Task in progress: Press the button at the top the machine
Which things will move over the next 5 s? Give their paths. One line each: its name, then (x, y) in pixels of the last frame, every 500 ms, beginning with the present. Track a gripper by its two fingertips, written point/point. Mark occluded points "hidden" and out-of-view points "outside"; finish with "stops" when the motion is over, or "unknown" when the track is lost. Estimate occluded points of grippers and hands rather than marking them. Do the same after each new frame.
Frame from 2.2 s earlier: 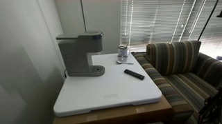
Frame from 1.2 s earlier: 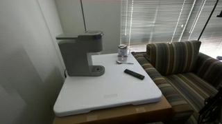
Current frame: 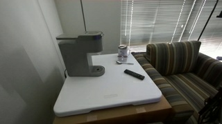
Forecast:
gripper: outside outside outside outside outside outside outside (107, 2)/(112, 1) (100, 2)/(101, 3) (101, 4)/(103, 5) (100, 13)/(101, 14)

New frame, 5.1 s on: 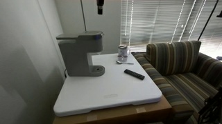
gripper: (100, 14)/(100, 15) (96, 18)/(96, 18) (95, 21)/(95, 22) (94, 23)/(94, 24) (95, 29)/(95, 29) (94, 32)/(94, 32) (95, 33)/(95, 33) (94, 32)/(94, 32) (95, 33)/(95, 33) stops

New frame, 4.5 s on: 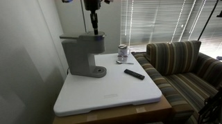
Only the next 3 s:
gripper: (96, 34)/(96, 34) (96, 35)/(96, 35) (96, 36)/(96, 36) (96, 33)/(96, 33) (94, 20)/(94, 20) (95, 19)/(96, 20) (97, 18)/(98, 18)

